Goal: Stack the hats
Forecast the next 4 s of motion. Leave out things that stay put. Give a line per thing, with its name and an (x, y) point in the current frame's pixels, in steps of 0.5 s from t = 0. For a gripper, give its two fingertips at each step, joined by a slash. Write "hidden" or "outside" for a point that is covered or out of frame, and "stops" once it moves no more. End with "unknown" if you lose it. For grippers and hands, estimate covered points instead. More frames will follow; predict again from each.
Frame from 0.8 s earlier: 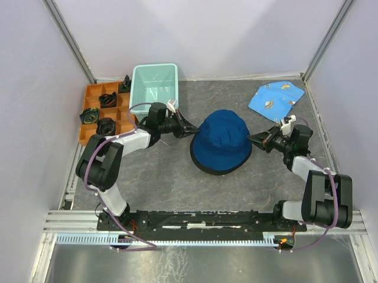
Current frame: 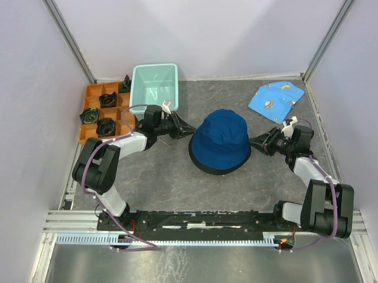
robot's left gripper: (194, 131)/(195, 130) (188, 113)/(194, 109) (143, 113)/(159, 107) (125, 140)/(143, 133) (120, 147)/(139, 144) (120, 143)/(138, 141) (121, 134)/(139, 133) stops
robot's right gripper: (249, 140)/(250, 143) (252, 136)/(255, 140) (261, 131)/(272, 139) (267, 123)/(283, 132) (265, 121)/(280, 130) (264, 121)/(279, 129) (263, 134)/(282, 137) (261, 143)/(279, 145) (258, 133)/(276, 134)

